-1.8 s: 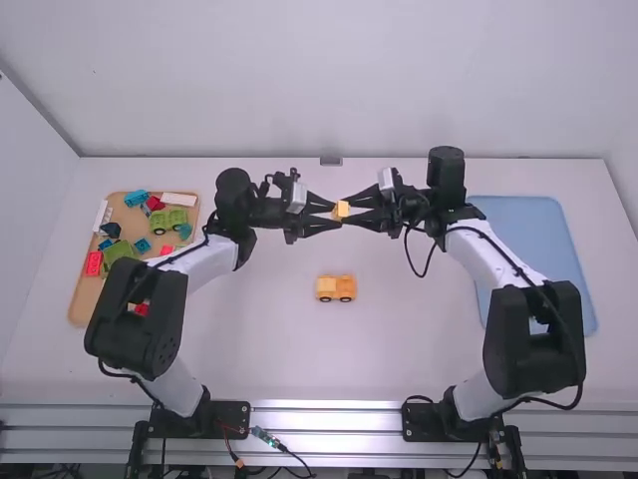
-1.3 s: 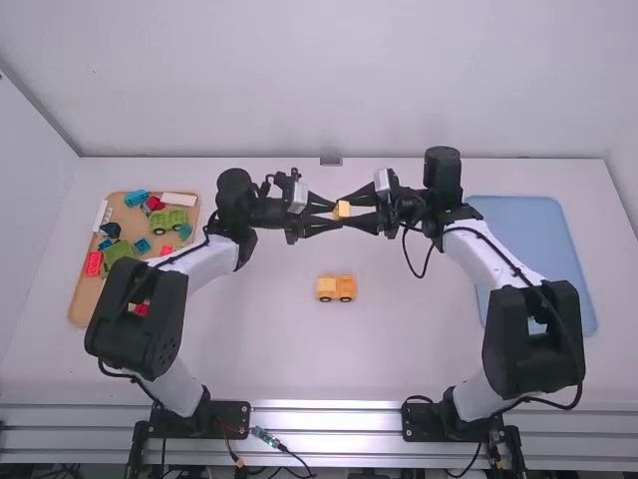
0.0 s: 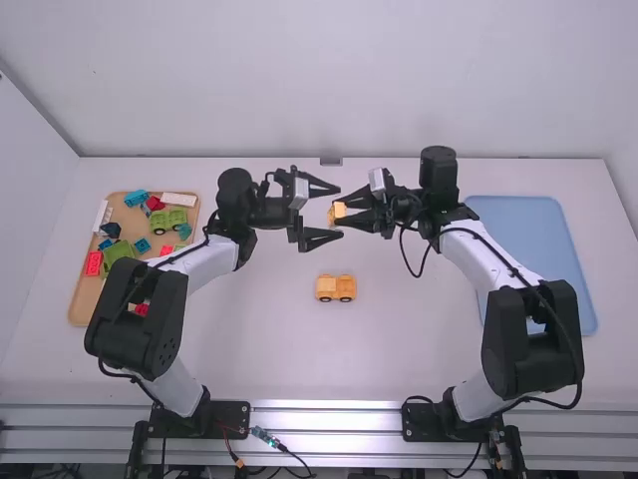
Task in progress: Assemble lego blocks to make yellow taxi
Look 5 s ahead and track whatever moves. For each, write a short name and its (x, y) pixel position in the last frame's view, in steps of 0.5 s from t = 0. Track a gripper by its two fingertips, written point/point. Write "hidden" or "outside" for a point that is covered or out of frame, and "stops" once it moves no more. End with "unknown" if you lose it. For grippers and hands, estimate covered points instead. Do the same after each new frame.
small yellow lego block: (337, 212) (347, 215) (360, 226) (380, 250) (384, 266) (384, 278) (385, 286) stops
robot's left gripper: (339, 189)/(342, 231) (279, 199)/(293, 218) (270, 194)/(289, 217) (268, 193)/(287, 217) (266, 194)/(286, 217) (263, 193)/(284, 216) (263, 193)/(284, 216) (262, 193)/(284, 215) (262, 191)/(284, 213) (259, 183)/(282, 207) (280, 194)/(292, 227)
robot's right gripper: (335, 217)/(334, 206) (338, 204)/(342, 196) (352, 228)/(357, 220) (378, 249)/(380, 240) (383, 274)/(383, 266) (376, 276)/(376, 268) (380, 290)/(380, 282) (381, 298)/(382, 276) (379, 298)/(380, 266) (382, 235)/(389, 190) (388, 250)/(394, 208)

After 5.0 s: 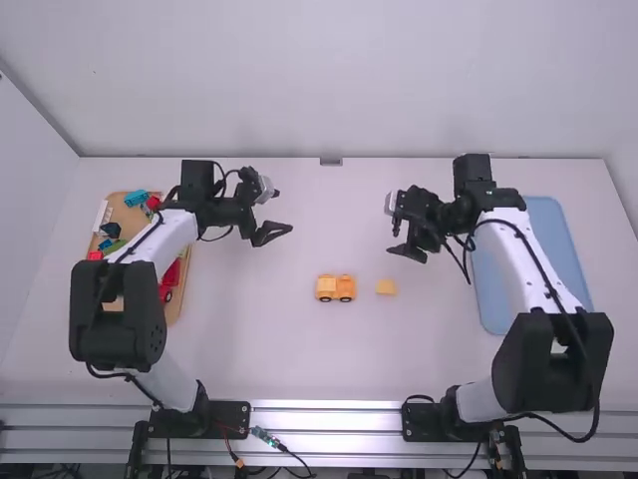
small yellow lego block: (386, 287) (386, 287) (386, 287) (386, 287) (386, 285) (386, 283) (385, 281) (382, 282) (376, 283) (368, 282) (358, 279)
robot's left gripper: (280, 194)/(292, 227) (319, 231)/(323, 271) (333, 256)/(335, 294) (334, 261)/(335, 298) (334, 260)/(335, 298) (334, 260)/(335, 298) (333, 264)/(334, 301) (337, 268)/(336, 306) (339, 273)/(340, 305) (338, 280)/(338, 301) (334, 270)/(335, 291)
robot's right gripper: (388, 250)/(394, 208) (368, 291)/(374, 251) (377, 298)/(385, 259) (379, 306)/(385, 270) (380, 297)/(383, 262) (380, 291)/(383, 272) (381, 287)/(382, 277) (376, 289)/(377, 278) (372, 290)/(373, 279) (369, 284)/(370, 274) (353, 285)/(353, 274)

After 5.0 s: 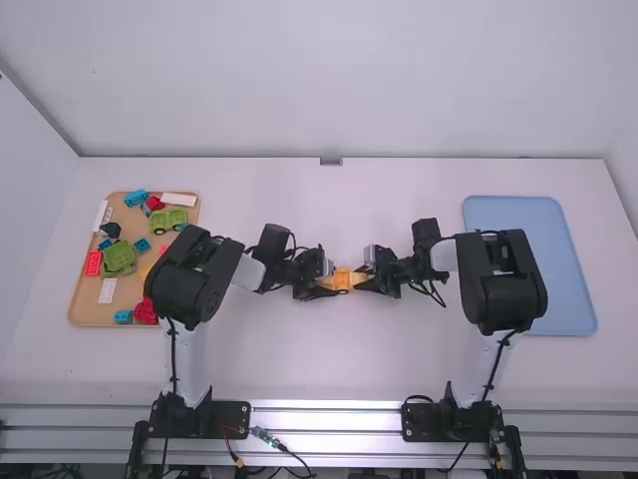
small yellow lego block: (359, 279) (349, 273) (341, 268) stops
robot's right gripper: (354, 285)/(354, 275) (345, 281)/(344, 270) (337, 276)/(337, 265) (337, 276)/(337, 265) (337, 282)/(337, 265) (341, 294)/(340, 258) (345, 267)/(346, 254) (338, 270)/(338, 270) stops

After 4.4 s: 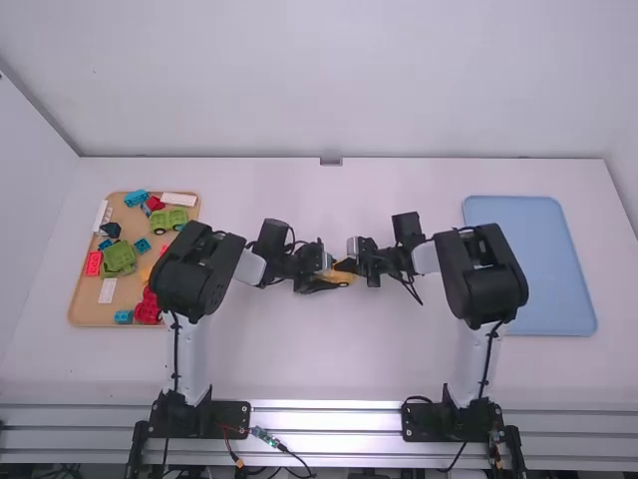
robot's left gripper: (336, 263)/(337, 284) (336, 263)/(337, 284) (336, 263)/(337, 284) (336, 263)/(337, 284) (335, 262)/(336, 285) (331, 260)/(333, 295) (287, 240)/(298, 274) (207, 239)/(236, 265) (131, 240)/(167, 258) (127, 245)/(156, 269) (141, 249)/(163, 270)
robot's right gripper: (335, 268)/(335, 268) (334, 272)/(334, 272) (334, 272)/(334, 272) (355, 259)/(355, 257) (355, 268)/(363, 231) (354, 269)/(362, 232) (354, 268)/(362, 232) (354, 264)/(362, 227) (357, 260)/(366, 223) (365, 256)/(377, 221) (365, 256)/(376, 221)

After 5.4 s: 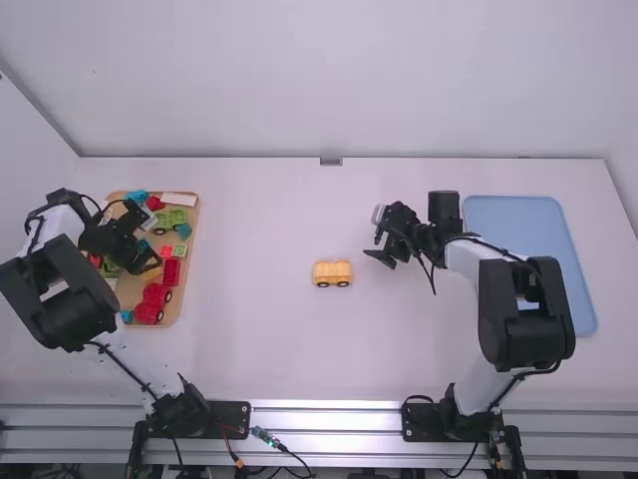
yellow lego roof block: (151, 272) (151, 272) (151, 272) (152, 270) (154, 268) (154, 268) (154, 268) (153, 265) (156, 247) (212, 227) (277, 232)
robot's left gripper: (138, 242)/(162, 262) (136, 247)/(155, 268) (148, 259)/(157, 277) (151, 263)/(159, 278) (154, 260)/(164, 276) (152, 263)/(159, 276) (157, 266)/(161, 273) (155, 269)/(160, 275) (152, 243)/(156, 248) (211, 220)/(214, 227) (284, 228)/(285, 238)
robot's right gripper: (364, 250)/(377, 215) (362, 233)/(379, 199) (360, 225)/(381, 194) (360, 226)/(381, 195) (360, 226)/(380, 195) (360, 226)/(380, 195) (360, 226)/(380, 195) (360, 226)/(380, 195) (360, 226)/(380, 195) (358, 231)/(377, 199) (352, 261)/(363, 227)

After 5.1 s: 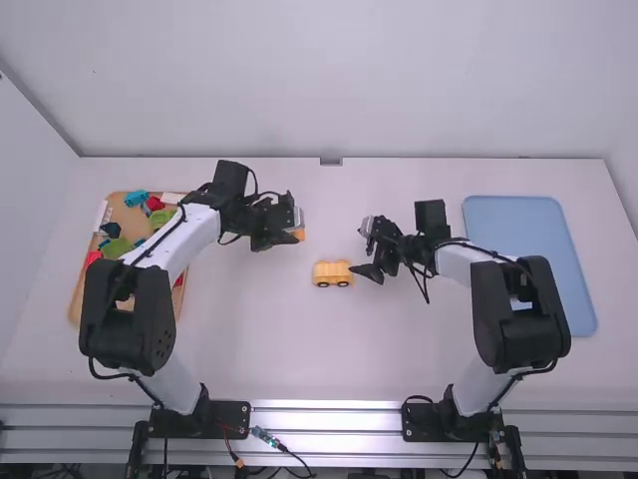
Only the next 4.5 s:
yellow lego roof block: (294, 234) (314, 253) (325, 263) (323, 266) (321, 270) (324, 266) (327, 262) (328, 262) (331, 264) (333, 262)
robot's left gripper: (296, 227)/(297, 237) (327, 258)/(327, 268) (327, 258)/(328, 268) (325, 255)/(326, 264) (323, 261)/(324, 270) (326, 265)/(327, 274) (330, 257)/(331, 266) (330, 257)/(331, 267) stops
robot's right gripper: (350, 268)/(359, 232) (352, 290)/(358, 251) (340, 282)/(343, 246) (325, 291)/(327, 257) (325, 292)/(327, 258) (335, 287)/(336, 253) (333, 287)/(333, 257) stops

